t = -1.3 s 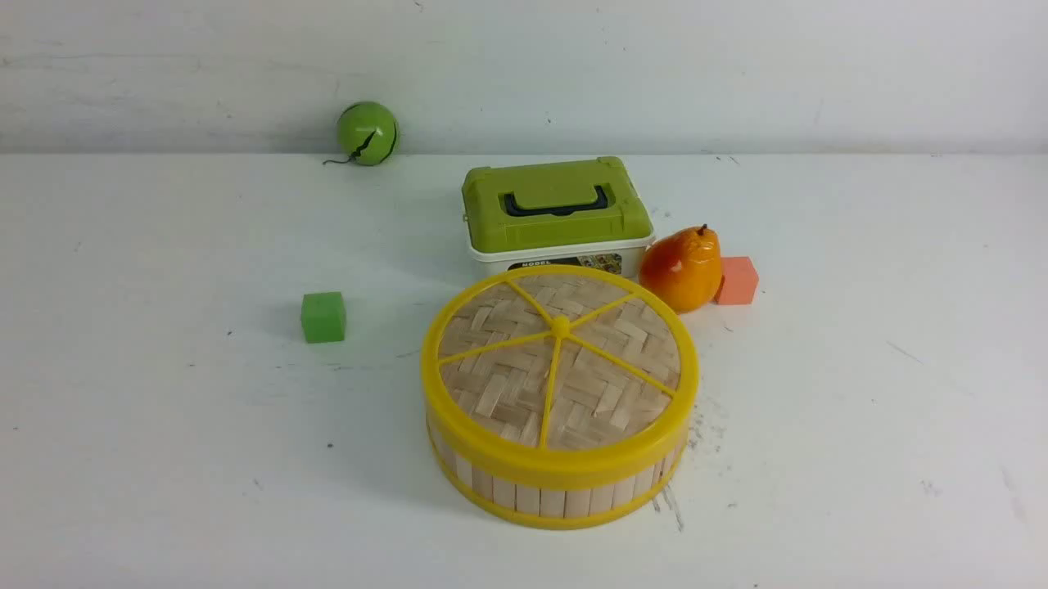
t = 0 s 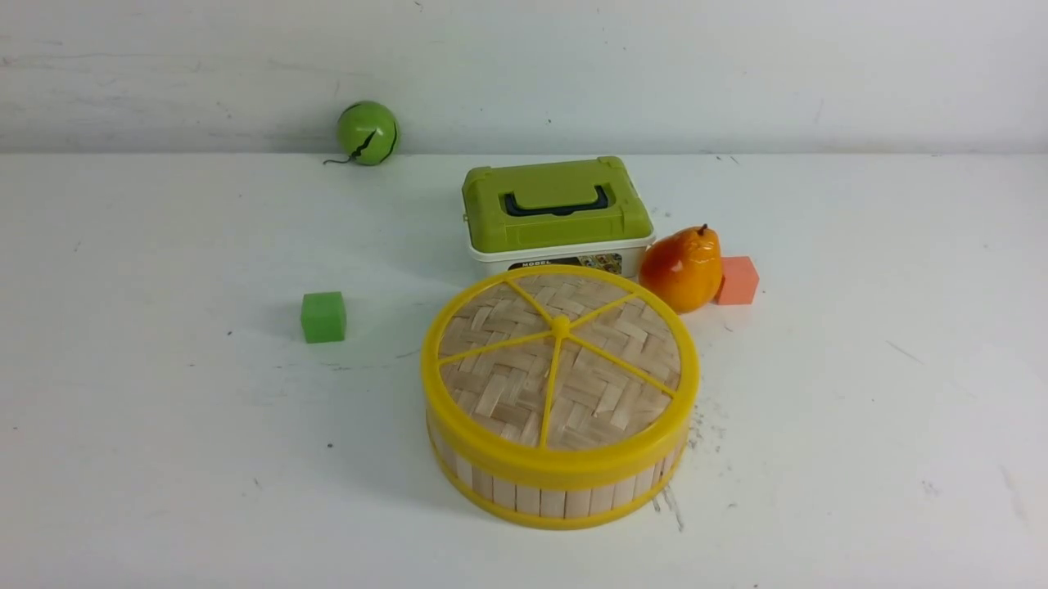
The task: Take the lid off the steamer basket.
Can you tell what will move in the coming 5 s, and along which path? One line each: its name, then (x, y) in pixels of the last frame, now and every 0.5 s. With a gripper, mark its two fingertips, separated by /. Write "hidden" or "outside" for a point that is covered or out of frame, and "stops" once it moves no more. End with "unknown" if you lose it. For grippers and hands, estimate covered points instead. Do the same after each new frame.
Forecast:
yellow-rimmed woven steamer lid: (560, 368) (560, 368) (560, 368) (560, 368) (560, 368) (585, 336) (628, 283) (670, 229) (890, 355) (869, 409) (838, 447)
robot's right gripper: outside outside outside outside (774, 362)/(776, 360) (573, 328)/(612, 303) (544, 329)/(569, 315) (660, 169)/(675, 161) (889, 283)/(906, 278) (830, 398)/(846, 395) (906, 282)/(945, 275)

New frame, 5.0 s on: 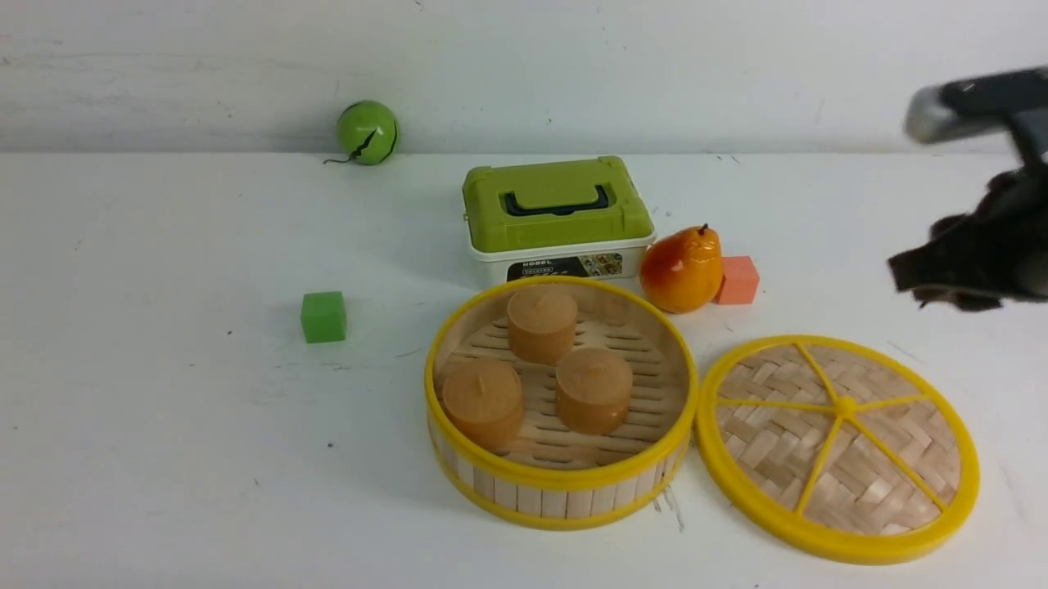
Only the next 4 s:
robot's right gripper: (906, 282)/(945, 275) outside outside outside outside outside stops

